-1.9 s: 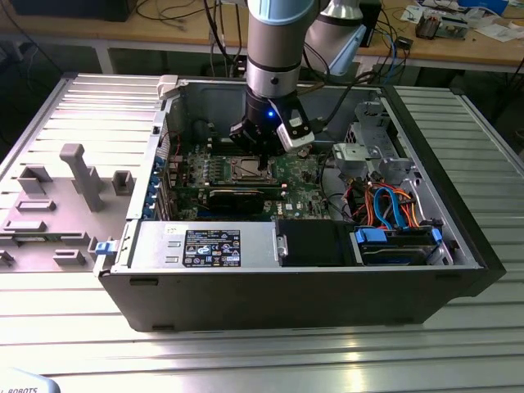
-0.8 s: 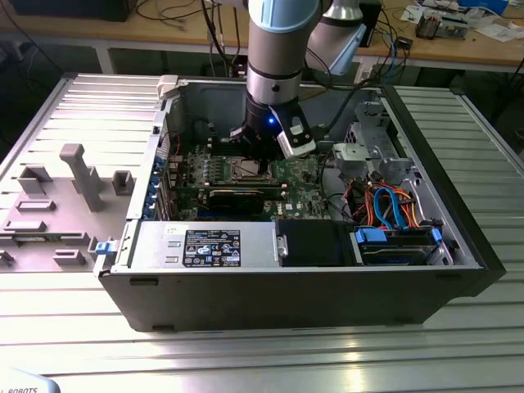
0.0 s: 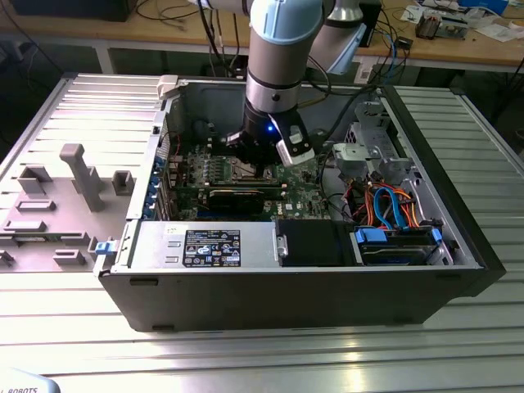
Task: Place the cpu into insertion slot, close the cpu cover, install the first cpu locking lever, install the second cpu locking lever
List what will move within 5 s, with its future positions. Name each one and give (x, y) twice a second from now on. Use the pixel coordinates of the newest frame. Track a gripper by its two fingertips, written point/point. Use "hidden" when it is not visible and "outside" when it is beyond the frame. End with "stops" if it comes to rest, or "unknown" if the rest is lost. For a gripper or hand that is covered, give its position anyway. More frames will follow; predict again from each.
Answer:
metal cpu locking lever: (262, 178) (259, 178) (257, 179) (254, 179) (251, 180) stops
gripper: (259, 174)/(259, 174) (255, 175)/(255, 175) (249, 176)/(249, 176) (244, 177)/(243, 177) (238, 178)/(237, 178) (236, 179)/(236, 179) (234, 179)/(233, 179) stops

